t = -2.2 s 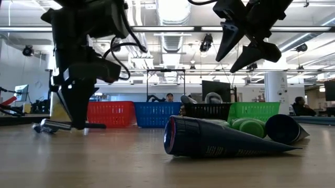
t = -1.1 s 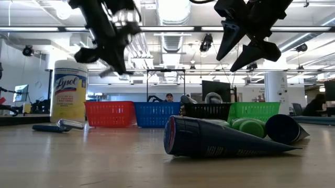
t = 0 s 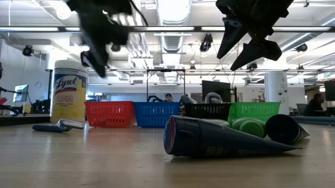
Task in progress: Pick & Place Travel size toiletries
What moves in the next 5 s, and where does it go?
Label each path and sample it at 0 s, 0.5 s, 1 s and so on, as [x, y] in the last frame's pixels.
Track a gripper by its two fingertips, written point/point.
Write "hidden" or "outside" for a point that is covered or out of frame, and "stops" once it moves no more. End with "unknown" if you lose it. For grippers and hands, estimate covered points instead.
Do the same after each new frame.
dark blue razor: [58, 126] [56, 127] [53, 127] [74, 114] [111, 91] [120, 98] [111, 119] stops
robot's left gripper: [105, 77]/[107, 67] [75, 103]/[49, 104] [57, 132]/[35, 136] [51, 132]/[49, 133] [119, 81]/[120, 80] [115, 98]/[116, 98] [110, 102]/[119, 97] [138, 61]/[142, 51] [141, 63]/[145, 52] [143, 61]/[146, 49] [143, 60]/[146, 49]
robot's right gripper: [219, 58]/[231, 70] [218, 58]/[232, 70] [218, 58]/[232, 70] [217, 58]/[232, 70] [218, 59]/[231, 70] [217, 58]/[231, 70] [218, 57]/[233, 71] [266, 70]/[260, 79] [266, 114]/[244, 111] [254, 136]/[237, 130] [254, 138]/[249, 136]

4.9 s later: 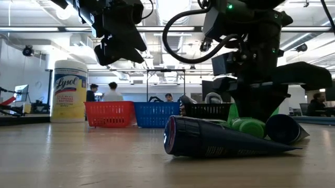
dark blue razor: hidden hidden [221, 57] [200, 23] [197, 20] [194, 17] stops
robot's left gripper: [143, 60]/[146, 49] [147, 54]/[150, 42] [160, 26]/[161, 11] [176, 14]/outside [173, 18]/outside [174, 17]/[174, 0] [174, 13]/[174, 7] [177, 11]/[178, 0] [178, 8]/outside [175, 17]/[175, 6] [176, 17]/[176, 4]
robot's right gripper: [256, 138]/[247, 135] [252, 129]/[250, 129] [229, 61]/[228, 62] [206, 27]/[206, 29] [202, 20]/[201, 23] [196, 16]/[196, 19] stops

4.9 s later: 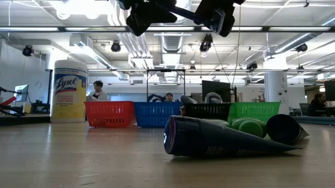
dark blue razor: [193, 15] [194, 15] [170, 51] [117, 56] [117, 72] [117, 89] [115, 98] [112, 106] [109, 114] stops
navy squeeze tube: [287, 129] [287, 129] [287, 129] [287, 129] [287, 129] [287, 129] [287, 129] [287, 129] [287, 129] [290, 128] [295, 126]
robot's left gripper: [176, 19]/[176, 3] [175, 11]/[175, 8] [156, 41]/[157, 40] [107, 44]/[108, 44] [103, 64]/[104, 65] [108, 80]/[109, 80] [102, 98]/[111, 98] [128, 47]/[125, 36] [128, 42]/[123, 28] [106, 47]/[96, 32] [91, 50]/[78, 39]
robot's right gripper: [198, 18]/[197, 20] [198, 18]/[198, 20] [202, 14]/[200, 32] [222, 23]/[225, 37] [228, 43]/[234, 52] [232, 52]/[240, 60] [232, 52]/[241, 61] [274, 59]/[262, 71] outside/[282, 103] [323, 136]/[270, 131] [314, 148]/[277, 145]

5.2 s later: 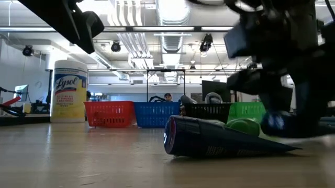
navy squeeze tube: [296, 125] [282, 123] [267, 120] [253, 118] [253, 118] [253, 118] [253, 118] hidden hidden [253, 118] [253, 118]
navy squeeze tube: [226, 138] [226, 138] [226, 138] [226, 138] [226, 138] [226, 138] [233, 139] [247, 140] [259, 99] [269, 50] [256, 83]
robot's left gripper: [92, 50]/[78, 40] [101, 48]/[90, 39] [117, 46]/[114, 38] [111, 32]/[107, 20] [101, 38]/[93, 28] [103, 37]/[95, 28] [100, 38]/[92, 30] [98, 42]/[90, 34] [96, 45]/[87, 37] [109, 25]/[102, 15] [128, 8]/outside
robot's right gripper: [301, 136]/[279, 136] [272, 67]/[269, 69] [248, 74]/[252, 76] [240, 101]/[248, 103] [220, 65]/[228, 75] [230, 69]/[215, 83] [215, 107]/[188, 117] [236, 163]/[205, 153] [249, 147]/[234, 145] [255, 32]/[256, 35] [238, 83]/[241, 85]

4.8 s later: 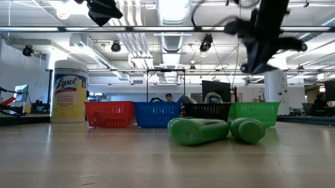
navy squeeze tube: [259, 68] [253, 105] [252, 113] stops
small green bottle: [199, 131] [199, 131] [199, 131] [199, 131] [199, 131] [198, 131] [195, 132] [189, 133] stops
robot's left gripper: [121, 15]/[115, 4] [134, 5]/outside [133, 7]/outside [128, 21]/[128, 14] [122, 26]/[120, 21] [120, 28]/[118, 23] [120, 29]/[118, 24] [120, 29]/[119, 24] [127, 23]/[127, 16] stops
robot's right gripper: [251, 70]/[255, 71] [238, 97]/[245, 99] [236, 85]/[247, 92] [241, 101]/[266, 110] [219, 118]/[257, 121] [223, 127]/[264, 128] [227, 130]/[262, 133] [230, 119]/[261, 121] [269, 94]/[239, 95] [266, 120]/[229, 117] [262, 127]/[224, 124]

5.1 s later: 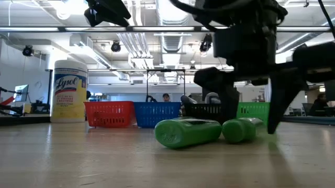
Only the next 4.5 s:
small green bottle: [242, 130] [243, 120] [226, 77] [197, 33] [198, 30] [195, 25] [184, 32] [156, 57] [156, 73] [155, 90]
robot's left gripper: [127, 24]/[130, 16] [127, 24]/[130, 16] [130, 15]/[126, 6] outside/[162, 0] [180, 11]/[172, 21] [193, 12]/[187, 21] [193, 16]/[190, 22] [158, 51]/[154, 56] [145, 81]/[147, 80] [152, 91]/[147, 91]
robot's right gripper: [268, 133]/[231, 129] [266, 134]/[241, 132] [250, 74]/[241, 81] [208, 30]/[208, 43] [208, 27]/[208, 40] [204, 22]/[204, 36] [205, 17]/[205, 33] [208, 14]/[210, 39] [211, 19]/[221, 34] [212, 22]/[222, 36]

